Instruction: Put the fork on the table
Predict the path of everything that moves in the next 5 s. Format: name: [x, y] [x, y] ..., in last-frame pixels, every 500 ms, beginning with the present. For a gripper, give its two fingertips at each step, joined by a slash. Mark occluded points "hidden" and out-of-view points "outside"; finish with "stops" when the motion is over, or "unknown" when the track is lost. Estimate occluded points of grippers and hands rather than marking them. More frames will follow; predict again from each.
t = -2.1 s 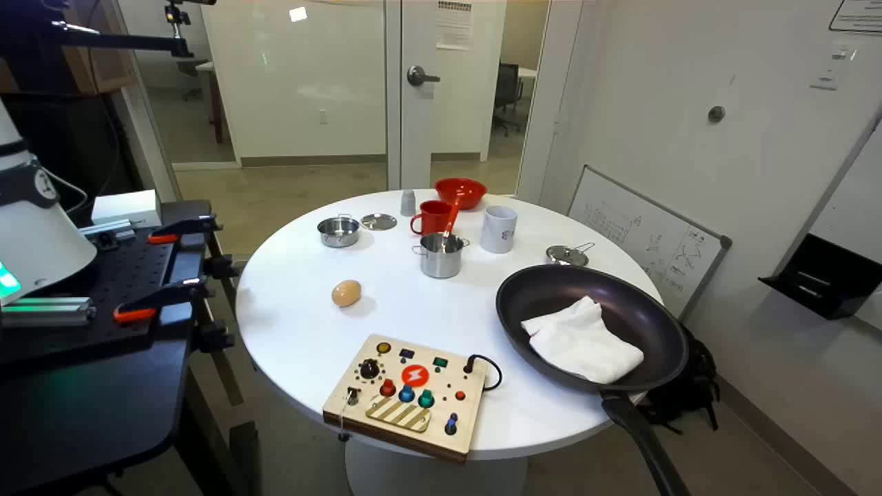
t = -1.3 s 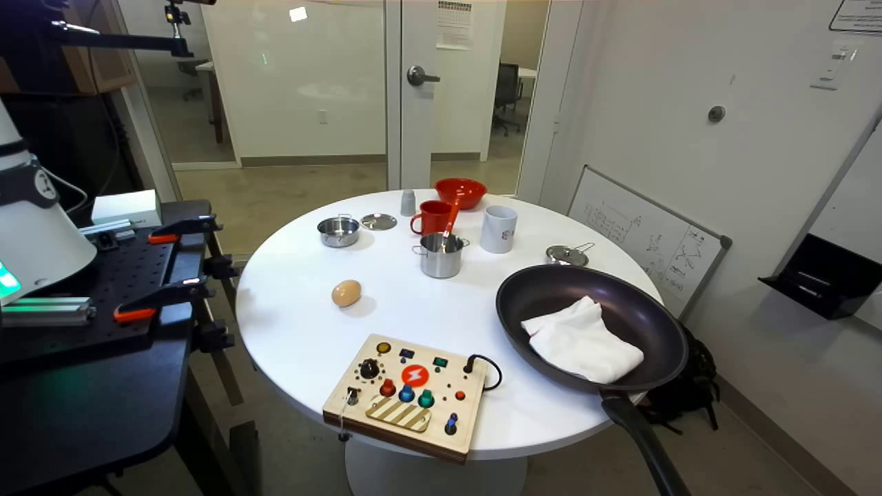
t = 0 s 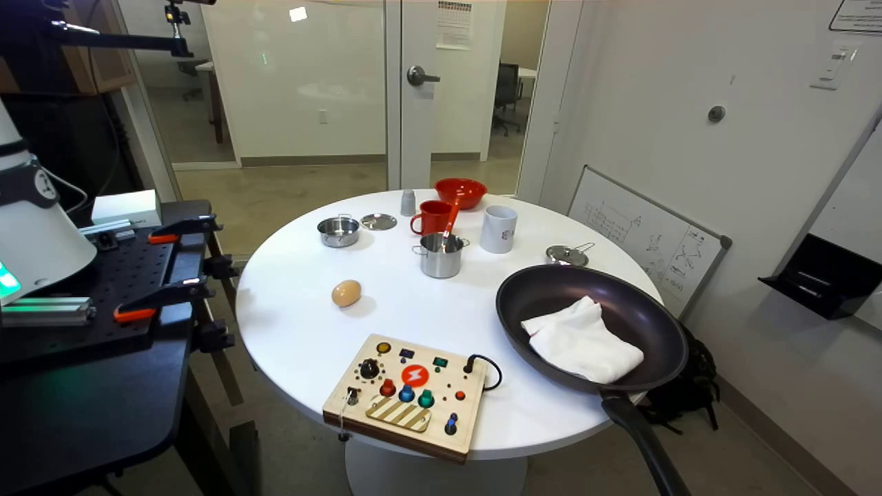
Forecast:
gripper: outside outside outside outside [405, 61]/[372, 48] [412, 108]/[378, 96] [434, 123]/[399, 113] [463, 143]/[424, 133] [477, 172]/[435, 164] [464, 185]/[424, 179] [460, 188]/[420, 182]

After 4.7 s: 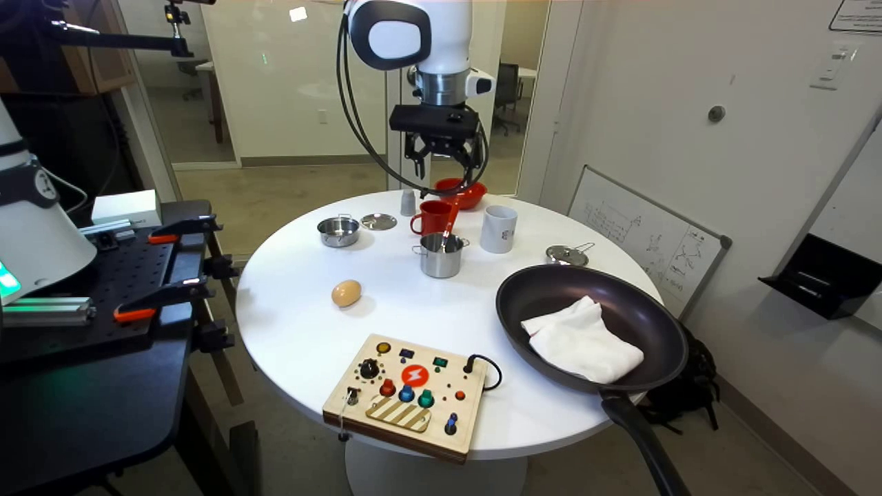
fork with red handle: [449, 227] [449, 227] [449, 227] [449, 227] [449, 227] [449, 227] [447, 227] [443, 227] [442, 224] [445, 213] [441, 204]
gripper: [465, 185]/[424, 179] [457, 191]/[417, 186] [453, 198]/[414, 192] [457, 204]/[420, 194] [465, 212]/[430, 201] [469, 215]/[435, 203] [462, 217]/[441, 209] [453, 217]/[445, 214] [453, 215]/[446, 212] [463, 196]/[455, 194] [460, 178]/[453, 176]

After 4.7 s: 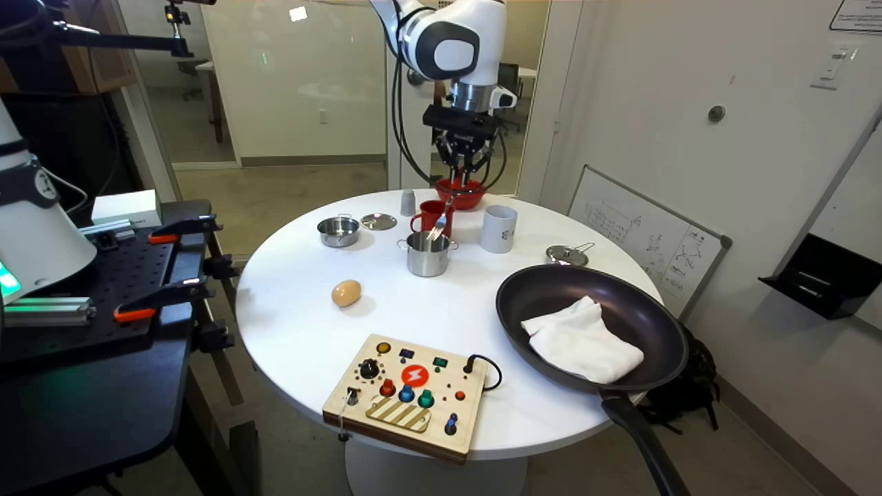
fork with red handle: [446, 207] [436, 201] [426, 196] [430, 218] [436, 244] [438, 261] [435, 268] [433, 274] [435, 281] stops
gripper: [463, 186]/[455, 184] [461, 173]/[453, 170] [459, 180]/[453, 176] [469, 206]/[463, 202] [479, 239]/[473, 234] [477, 251]/[472, 246] [467, 264]/[463, 258] [467, 268]/[460, 260] [477, 271]/[458, 248] [484, 257]/[461, 232] [487, 235]/[464, 212]

